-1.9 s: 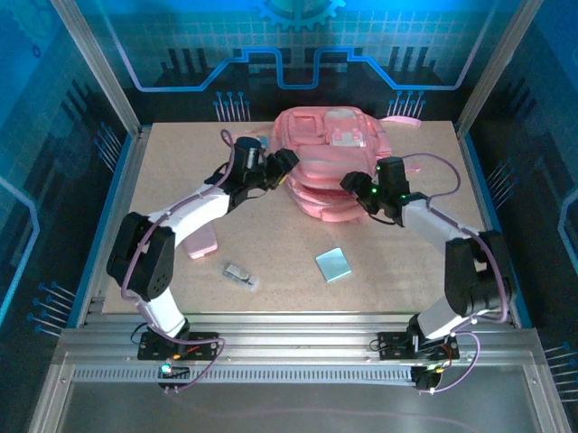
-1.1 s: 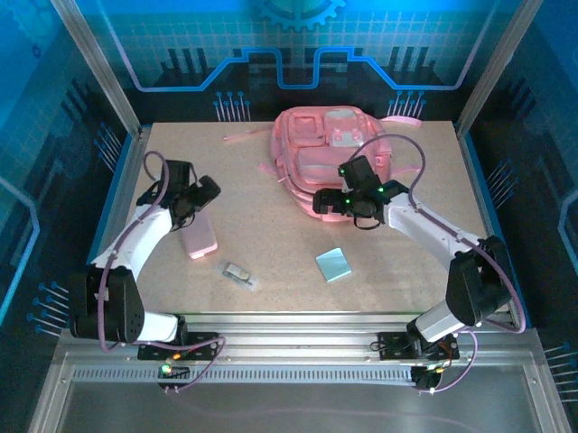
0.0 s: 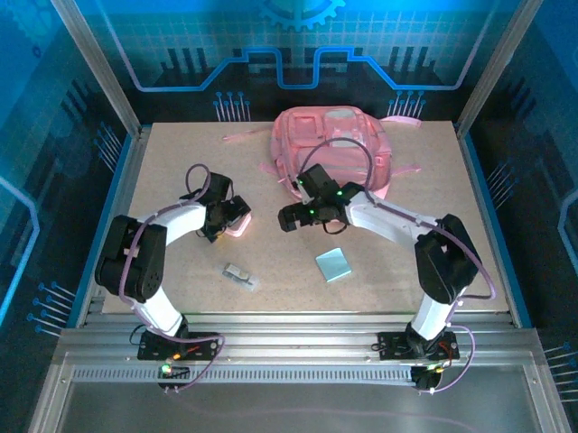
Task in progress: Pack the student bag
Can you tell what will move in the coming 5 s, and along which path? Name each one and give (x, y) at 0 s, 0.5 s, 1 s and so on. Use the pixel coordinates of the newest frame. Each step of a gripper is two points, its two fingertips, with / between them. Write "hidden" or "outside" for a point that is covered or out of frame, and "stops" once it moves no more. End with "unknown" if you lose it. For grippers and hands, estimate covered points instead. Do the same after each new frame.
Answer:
pink pencil case: (218, 212) (218, 211) (218, 211) (223, 212) (224, 212) (229, 200) (312, 172) (384, 176) (402, 180) (400, 179) (407, 180)
robot's left gripper: (220, 231)/(243, 212) (185, 205)/(203, 181) (185, 215)/(201, 191) (200, 212)/(214, 188) (198, 212)/(213, 187) (183, 182)/(203, 160) (236, 150)/(265, 148) (309, 169)/(330, 191) (320, 173)/(335, 197) (327, 186)/(327, 186) (329, 170)/(329, 170)
robot's right gripper: (286, 221)/(314, 213) (241, 213)/(262, 193) (226, 221)/(244, 202) (227, 230)/(243, 208) (229, 230)/(242, 210) (232, 229)/(247, 210) (302, 186)/(326, 182) (381, 190)/(407, 198) (381, 193)/(405, 203) (380, 192)/(404, 202) (390, 194)/(414, 205)

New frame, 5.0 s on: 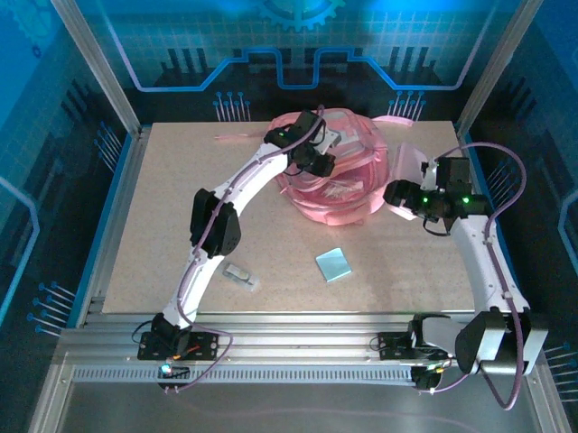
pink backpack: (330, 165) (328, 172) (323, 172) (322, 174) (325, 177) stops
pink pencil case: (407, 180) (377, 186) (351, 179) (339, 178) (334, 182) (331, 184) hidden hidden hidden hidden hidden
robot's left gripper: (329, 170)/(329, 171) (335, 163)/(336, 163) (336, 159)/(336, 159) (336, 162)/(336, 162) (338, 165)/(338, 165) (337, 164)/(338, 164) (339, 166)/(339, 166) (341, 169)/(342, 169) (341, 166)/(342, 166) (341, 167)/(354, 163) (277, 177)/(292, 167)
robot's right gripper: (390, 194)/(414, 204) (362, 202)/(385, 210) (326, 192)/(348, 196) (339, 189)/(360, 192) (351, 196)/(369, 200) (321, 187)/(333, 192) (343, 188)/(356, 193) (334, 196)/(346, 202) (335, 192)/(353, 198) (350, 212)/(376, 215) (313, 224)/(331, 226)

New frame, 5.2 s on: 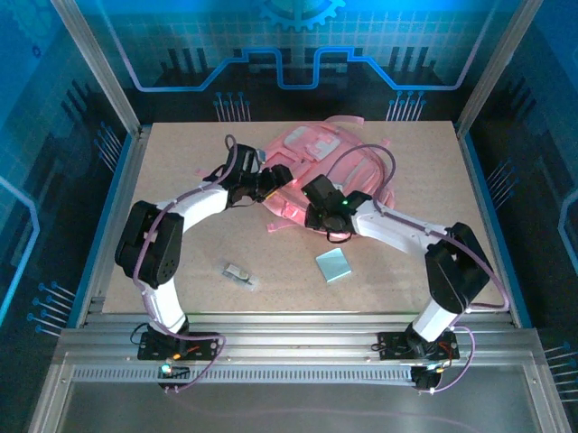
pink backpack: (326, 178) (329, 178) (338, 175) (337, 180) (334, 180) (335, 179) (334, 176) (332, 173) stops
robot's left gripper: (276, 189)/(290, 178) (278, 190)/(291, 178) (286, 172)/(298, 159) (267, 185)/(281, 172) (289, 199)/(293, 194) (294, 189)/(294, 189) (273, 169)/(284, 157) (265, 207)/(279, 189) (279, 193)/(279, 193) (277, 191)/(277, 191) (275, 189)/(276, 189)
robot's right gripper: (313, 219)/(327, 221) (319, 222)/(320, 222) (329, 218)/(330, 218) (318, 219)/(319, 219) (303, 214)/(304, 214) (340, 220)/(340, 220) (346, 211)/(347, 211) (295, 191)/(296, 191) (314, 212)/(314, 212) (362, 201)/(363, 200) (375, 184)/(376, 184)

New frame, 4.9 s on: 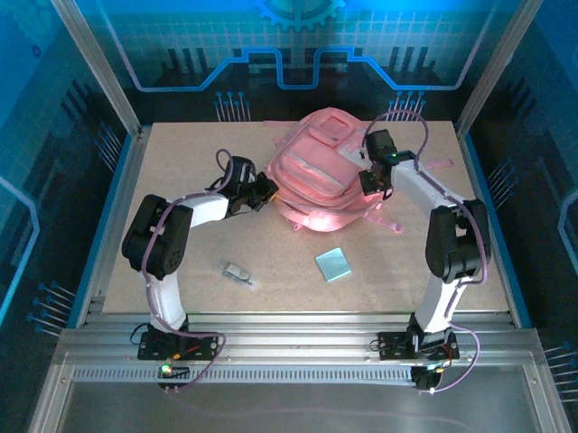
robot's left gripper: (275, 189)/(276, 189) (277, 189)/(277, 188) (269, 186)/(269, 186) (274, 188)/(274, 187) (281, 190)/(282, 189) (281, 189)/(281, 188) (282, 187)/(283, 186) (285, 187)/(285, 186) (285, 187)/(285, 186) (283, 186)/(283, 186) (279, 174)/(294, 170)
robot's right gripper: (376, 184)/(376, 184) (384, 185)/(384, 185) (397, 177)/(400, 176) (328, 176)/(355, 179) (326, 187)/(352, 193) (327, 180)/(353, 186) (305, 199)/(329, 206) (330, 186)/(358, 190) (324, 191)/(350, 193) (313, 209)/(339, 213) (350, 184)/(362, 190)

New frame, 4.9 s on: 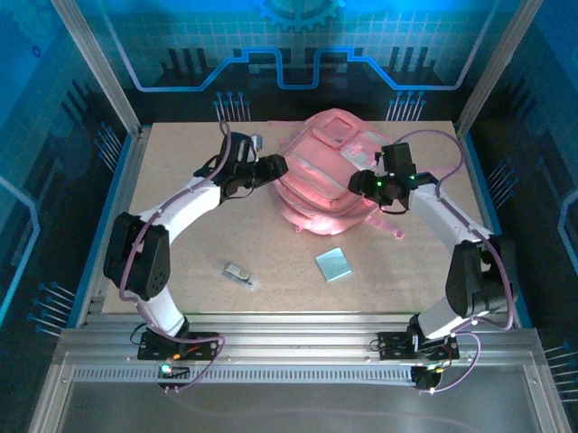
pink backpack: (337, 171) (337, 171) (332, 170) (332, 169) (329, 169) (321, 171) (314, 173) (308, 174) (307, 174) (307, 174) (302, 172)
robot's left gripper: (272, 175)/(285, 168) (309, 196)/(327, 200) (313, 193)/(333, 199) (320, 195)/(320, 195) (310, 190)/(311, 190) (295, 191)/(295, 191) (296, 193)/(296, 193) (315, 200)/(315, 200) (312, 209)/(312, 209) stops
robot's right gripper: (352, 186)/(366, 192) (345, 186)/(345, 186) (340, 179)/(340, 179) (339, 177)/(340, 177) (337, 174)/(338, 174) (339, 176)/(340, 177) (346, 168)/(347, 168) (348, 170)/(363, 182) (340, 179)/(348, 188) (338, 180)/(352, 190) (336, 184)/(341, 188)

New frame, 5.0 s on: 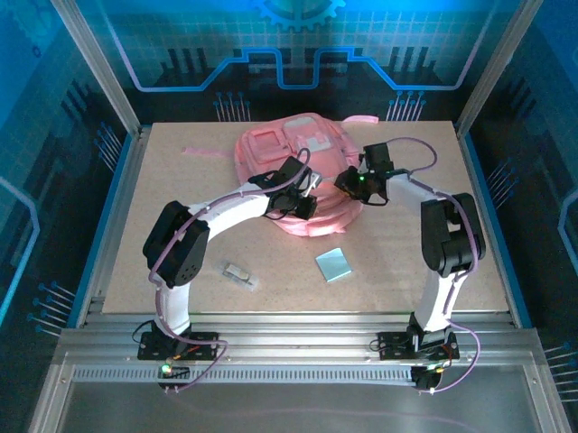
robot's left gripper: (309, 209)/(312, 210) (296, 205)/(315, 211) (287, 202)/(297, 201) (289, 203)/(290, 203) (297, 204)/(297, 204) (278, 206)/(278, 206) (255, 192)/(255, 192) (258, 181)/(258, 181) (251, 175)/(256, 177) (239, 180)/(257, 184) (248, 195)/(277, 192)
robot's right gripper: (336, 184)/(341, 188) (336, 175)/(336, 176) (336, 178)/(337, 178) (332, 175)/(337, 180) (318, 182)/(324, 187) (326, 180)/(326, 180) (326, 176)/(326, 176) (329, 171)/(330, 171) (333, 168)/(334, 169) (332, 168)/(355, 173) (325, 242)/(355, 236)

